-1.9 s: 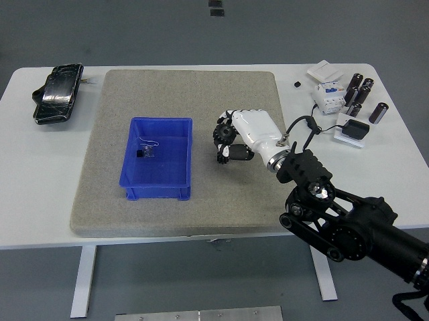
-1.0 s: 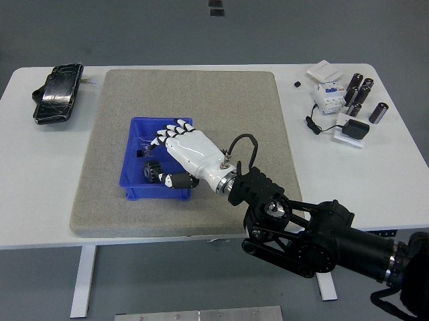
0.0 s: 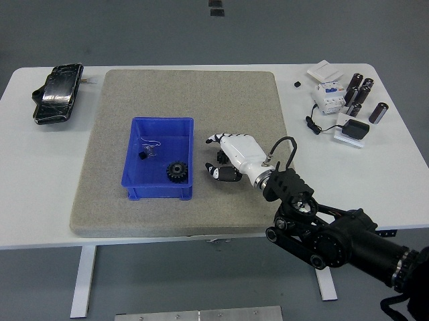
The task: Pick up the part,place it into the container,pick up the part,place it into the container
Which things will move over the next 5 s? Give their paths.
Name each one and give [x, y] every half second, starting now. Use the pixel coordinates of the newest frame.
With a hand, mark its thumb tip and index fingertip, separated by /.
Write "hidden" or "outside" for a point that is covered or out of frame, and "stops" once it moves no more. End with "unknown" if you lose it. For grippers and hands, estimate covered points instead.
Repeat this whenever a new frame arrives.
small black gear: [223, 157] [223, 157] [225, 158] [215, 164] [211, 173] [212, 178] [212, 178] [212, 178] [212, 178] [215, 180] [222, 178]
white and black robot hand: [207, 165]/[206, 142] [210, 169]/[210, 147] [220, 162]/[217, 154] [197, 150]/[191, 142] [176, 143]/[168, 135] [204, 133]/[196, 122] [219, 161]/[217, 134] [208, 188]/[208, 151] [201, 189]/[201, 165] [206, 181]/[206, 172] [217, 168]/[214, 164]

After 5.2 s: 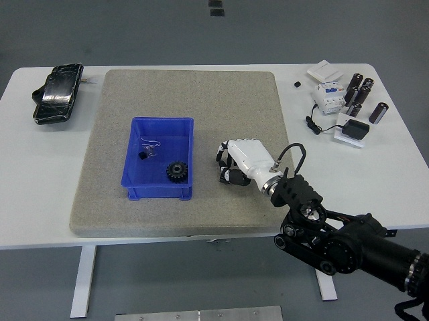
small black gear: [225, 177] [226, 177] [226, 177] [227, 176] [226, 169] [223, 156] [166, 154] [158, 171] stops
white and black robot hand: [221, 162]/[217, 160] [225, 159]/[219, 147] [220, 182]/[220, 153] [225, 187]/[224, 164] [230, 175]/[227, 163] [227, 162]/[222, 150] [172, 160]/[164, 146] [166, 165]/[158, 128] [196, 124]/[202, 88] [262, 101]/[272, 79] [319, 114]/[306, 107]

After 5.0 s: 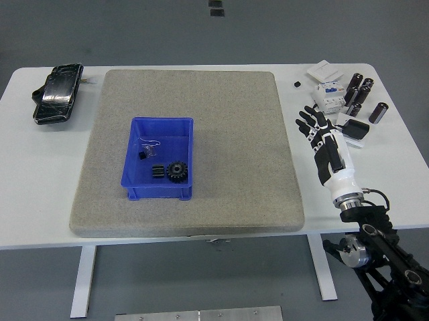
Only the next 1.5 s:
white and black robot hand: [319, 114]/[306, 107] [329, 122]/[307, 118] [343, 110]/[313, 108] [352, 103]/[320, 102]

